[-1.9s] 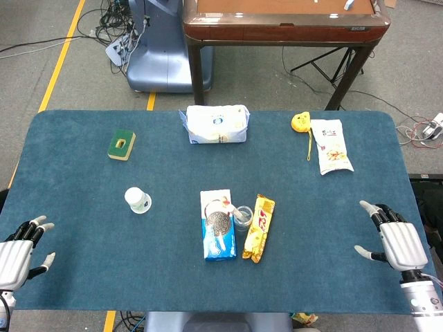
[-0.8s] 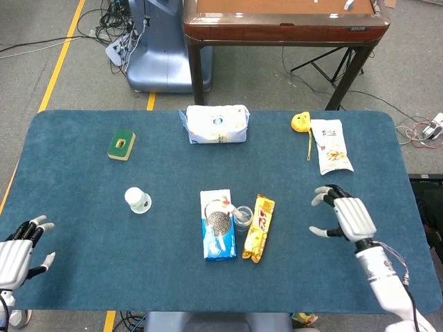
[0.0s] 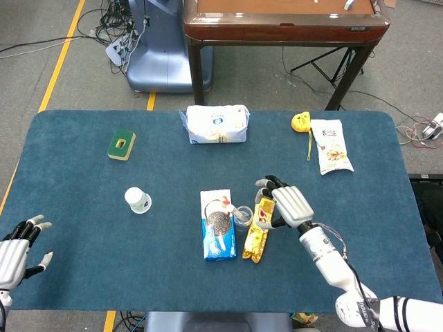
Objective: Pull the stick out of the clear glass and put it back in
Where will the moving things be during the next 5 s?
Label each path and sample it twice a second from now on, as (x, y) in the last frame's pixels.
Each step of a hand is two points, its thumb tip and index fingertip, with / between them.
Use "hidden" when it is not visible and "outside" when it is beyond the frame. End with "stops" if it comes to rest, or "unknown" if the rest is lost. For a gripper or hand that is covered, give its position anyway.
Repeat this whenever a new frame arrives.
clear stick with white top: (237, 214) (237, 214) (237, 214) (237, 213) (238, 211) (238, 210) (245, 206) (257, 198) (267, 196) (279, 195) (287, 192)
right robot hand: (257, 223)/(257, 202) (242, 223)/(244, 204) (238, 220)/(240, 205) (236, 217)/(237, 206) (236, 215)/(238, 206) (237, 215)/(239, 204) (244, 210)/(245, 192) (255, 201)/(258, 189) (265, 199)/(267, 190) (278, 199)/(278, 190) (285, 195)/(286, 187)

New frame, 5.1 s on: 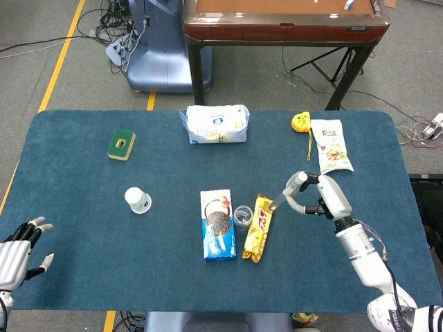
clear stick with white top: (287, 192) (288, 197) (286, 196) (289, 198) (287, 193) (292, 196) (291, 195) (290, 194) (283, 192) (269, 190) (255, 194)
right robot hand: (286, 194)/(287, 186) (288, 202)/(291, 192) (284, 198)/(285, 189) (288, 202)/(291, 191) (284, 196)/(285, 187) (291, 201)/(293, 190) (290, 199)/(292, 189) (289, 198)/(289, 188) (282, 196)/(282, 187) (267, 194)/(267, 185) (255, 198)/(255, 187)

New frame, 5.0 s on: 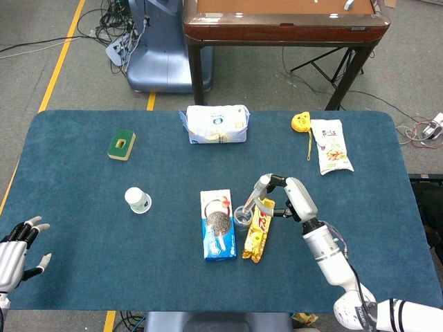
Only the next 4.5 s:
clear stick with white top: (255, 194) (245, 199) (244, 201) (241, 206) (240, 208) (242, 210) (243, 214) (237, 208) stops
right robot hand: (255, 198)/(255, 187) (245, 203)/(248, 192) (244, 205)/(247, 195) (241, 212)/(244, 201) (239, 214)/(242, 203) (240, 216)/(243, 204) (240, 221)/(244, 206) (243, 224)/(245, 203) (254, 219)/(257, 194) (266, 214)/(272, 188)

